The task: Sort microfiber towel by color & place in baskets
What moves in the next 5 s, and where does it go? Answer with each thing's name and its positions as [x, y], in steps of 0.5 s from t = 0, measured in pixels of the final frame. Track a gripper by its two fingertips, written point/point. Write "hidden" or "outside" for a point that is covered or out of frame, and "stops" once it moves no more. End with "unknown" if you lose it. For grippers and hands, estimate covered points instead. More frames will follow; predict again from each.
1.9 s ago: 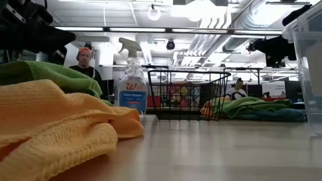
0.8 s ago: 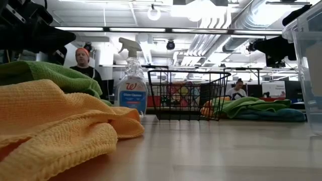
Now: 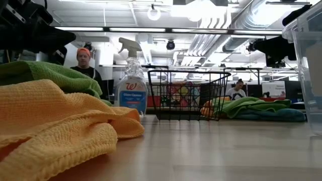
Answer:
green microfiber towel: [250, 106] [250, 106] [250, 106] [250, 106] [250, 106] [250, 106] [250, 105] [243, 98] [213, 77] [183, 56] [183, 82]
robot's right gripper: [255, 46]/[255, 46] [255, 46]/[255, 46] [255, 46]/[255, 46] [263, 3]/[263, 3] [249, 48]/[250, 49] [235, 82]/[249, 88] [237, 99]/[250, 103] [235, 72]/[235, 72] outside [185, 21]/[185, 21] [185, 47]/[185, 47]

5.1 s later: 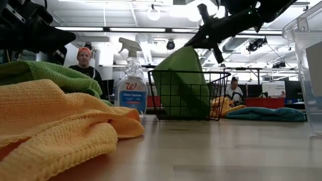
green microfiber towel: [182, 86] [185, 80] [187, 86] [188, 91] [188, 95] stops
green microfiber towel: [88, 107] [88, 107] [88, 107] [88, 107] [88, 107] [88, 107] [88, 107] [88, 107] [90, 84] [111, 21] [161, 16]
robot's left gripper: [74, 38]/[74, 38] [74, 38]/[74, 38] [74, 37]/[74, 37] [81, 21]/[81, 21] [83, 17]/[83, 17] [94, 22]/[96, 19] [74, 80]/[82, 81] [76, 100]/[84, 102] [77, 72]/[78, 72] outside outside
robot's right gripper: [184, 47]/[184, 47] [182, 25]/[188, 38] [187, 34]/[194, 48] [188, 36]/[198, 53] [182, 34]/[193, 51] [180, 22]/[188, 39] [183, 23]/[190, 38] [185, 21]/[192, 37] [185, 19]/[192, 35] [185, 5]/[190, 22] [189, 2]/[194, 18]

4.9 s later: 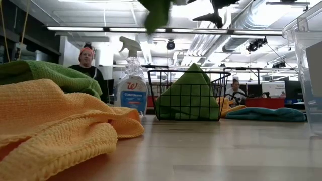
green microfiber towel: [157, 3] [178, 63] [188, 84] stops
green microfiber towel: [48, 83] [48, 83] [48, 83] [48, 83] [48, 83] [46, 80] [47, 80] [151, 44] [172, 45] [182, 60] [178, 84]
robot's left gripper: outside [178, 41]/[178, 41] [186, 54]/[190, 50] [159, 28]/[159, 15] [98, 45]/[82, 30] [82, 103]/[59, 98] [68, 81]/[67, 81] outside outside [183, 21]/[183, 21] [176, 69]/[176, 69]
robot's right gripper: [188, 3]/[193, 19] outside/[199, 9] outside/[200, 9] outside/[201, 12] [199, 2]/[203, 18] [199, 3]/[203, 18] [199, 3]/[204, 19] [199, 6]/[205, 21] [200, 9]/[206, 22] stops

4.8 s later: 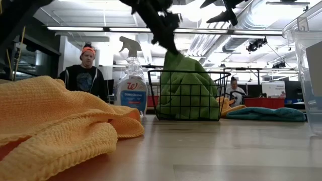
green microfiber towel: [178, 83] [177, 87] [177, 91] stops
orange microfiber towel: hidden hidden hidden hidden hidden hidden hidden [84, 89] [119, 60] [163, 23] [187, 17]
robot's left gripper: [175, 54]/[175, 54] [176, 68]/[178, 67] [157, 35]/[161, 26] [118, 19]/[122, 12] [80, 82]/[78, 85] [84, 96]/[79, 101] [77, 108]/[71, 113] [77, 83]/[77, 84] [99, 5]/[99, 5] outside outside
robot's right gripper: [200, 9]/[206, 22] [200, 9]/[206, 22] [200, 9]/[206, 22] [200, 10]/[207, 23] [200, 10]/[207, 23] [200, 10]/[207, 23] [200, 10]/[207, 23] [200, 10]/[207, 23] outside/[198, 6] outside outside

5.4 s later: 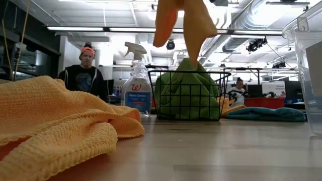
orange microfiber towel: [186, 19] [185, 14] [237, 6] [278, 3] hidden hidden hidden hidden hidden hidden hidden
robot's right gripper: outside outside outside outside outside outside outside outside/[304, 15] [229, 48]/[244, 59] [220, 90]/[236, 97] [218, 103]/[229, 108]

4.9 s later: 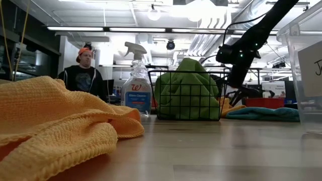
orange microfiber towel: [221, 108] [227, 101] [233, 63] [210, 15] [208, 3] [173, 2] [194, 3] [224, 1] hidden [308, 28] hidden
robot's right gripper: [217, 102]/[230, 108] [226, 89]/[226, 89] [224, 29]/[224, 29] outside outside outside outside outside outside outside outside

